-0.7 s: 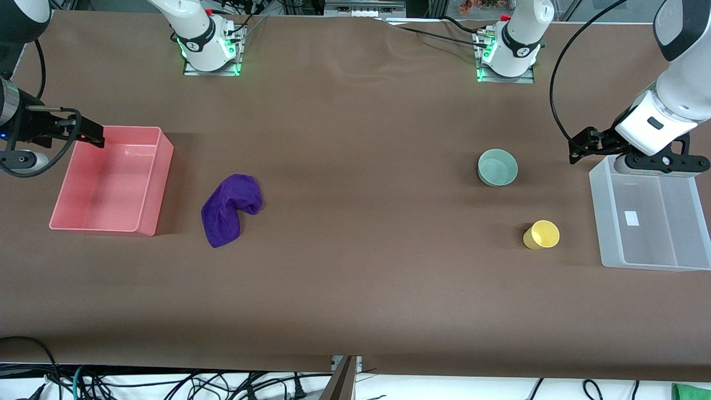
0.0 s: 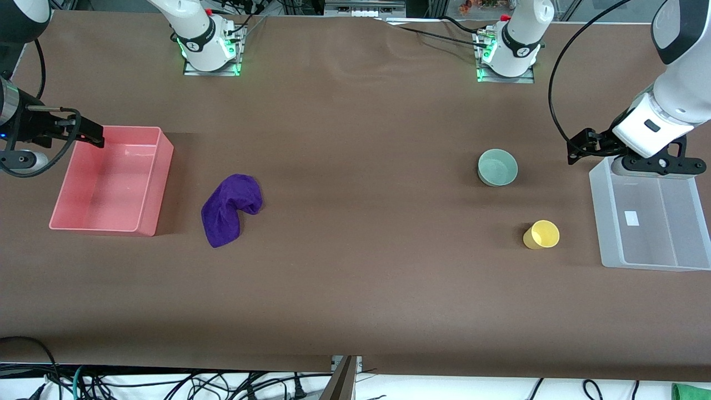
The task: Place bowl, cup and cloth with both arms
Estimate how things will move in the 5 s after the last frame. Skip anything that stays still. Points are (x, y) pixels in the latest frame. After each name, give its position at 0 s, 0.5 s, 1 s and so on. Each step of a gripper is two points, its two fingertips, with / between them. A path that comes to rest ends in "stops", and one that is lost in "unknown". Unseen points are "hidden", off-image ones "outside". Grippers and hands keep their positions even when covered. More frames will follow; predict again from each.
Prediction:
purple cloth: (230, 208) (230, 208) (230, 208) (230, 208) (230, 208) (230, 208) (231, 208) (222, 206) (175, 195) (121, 178) (98, 167)
green bowl: (498, 168) (498, 168) (498, 168) (498, 168) (498, 168) (498, 168) (499, 169) (513, 170) (560, 167) (622, 170) (650, 184)
robot's left gripper: (571, 160)/(613, 163) (568, 162)/(610, 165) (565, 162)/(606, 166) (553, 163)/(591, 173) (533, 167)/(566, 177) (514, 168)/(542, 181) (499, 174)/(519, 186) (508, 185)/(511, 187) (551, 181)/(552, 182) (649, 187)/(650, 188) (665, 201)/(666, 202)
robot's right gripper: (52, 143)/(100, 143) (51, 143)/(100, 143) (52, 143)/(100, 143) (73, 158)/(118, 157) (167, 205)/(202, 199) (207, 215)/(238, 209) (222, 209)/(249, 202) (233, 208)/(239, 206) (191, 209)/(195, 208) (95, 180)/(99, 179) (85, 168)/(88, 168)

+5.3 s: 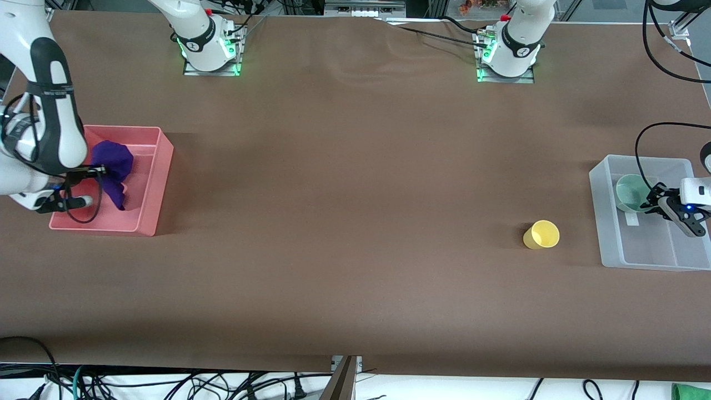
purple cloth: (110, 170) (118, 175) (123, 179) stops
yellow cup: (542, 234) (542, 234) (542, 234) (542, 234) (547, 231) (585, 216) (648, 194) (644, 188) (640, 194) (641, 197) hidden
robot's left gripper: (644, 206)/(647, 210) (645, 200)/(665, 222) (580, 218)/(606, 238) (551, 232)/(567, 241) (551, 240)/(551, 240) (604, 218)/(605, 219) (669, 197)/(670, 198) (655, 198)/(662, 204) (652, 194)/(677, 215) (635, 194)/(670, 216) (581, 188)/(621, 201)
robot's right gripper: (103, 172)/(106, 172) (96, 176)/(112, 174) (56, 174)/(91, 163) (58, 162)/(101, 153) (24, 146)/(74, 139) (25, 133)/(74, 126) (30, 131)/(79, 126) (35, 133)/(84, 127) (37, 136)/(86, 130) stops

